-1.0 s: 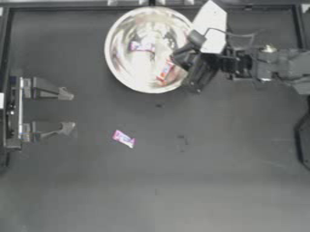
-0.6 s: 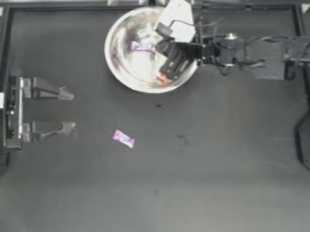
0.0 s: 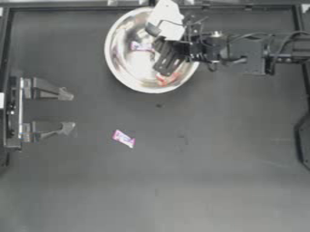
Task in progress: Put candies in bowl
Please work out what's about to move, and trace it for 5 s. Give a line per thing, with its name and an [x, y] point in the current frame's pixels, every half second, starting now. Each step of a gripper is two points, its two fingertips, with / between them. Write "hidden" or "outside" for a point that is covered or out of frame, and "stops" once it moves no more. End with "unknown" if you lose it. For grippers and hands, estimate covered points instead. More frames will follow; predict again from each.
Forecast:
small dark wrapped candy: [156, 47] [159, 53] [160, 56] stops
left gripper: [74, 98]/[76, 125] [74, 100]/[75, 126] [81, 102]/[82, 129] [95, 105]/[95, 133] [108, 108]/[107, 136] [126, 114]/[122, 141] [129, 119]/[123, 145] [126, 122]/[120, 148] [125, 125]/[120, 149] [127, 127]/[121, 149] [126, 137]/[124, 144]
right gripper: [155, 43]/[153, 47] [162, 35]/[153, 51] [174, 48]/[164, 70] [191, 75]/[186, 102] [208, 103]/[207, 133] [214, 112]/[214, 143] [214, 113]/[216, 143] [215, 113]/[217, 143] [216, 114]/[218, 144] [215, 115]/[218, 146] [215, 115]/[218, 147]

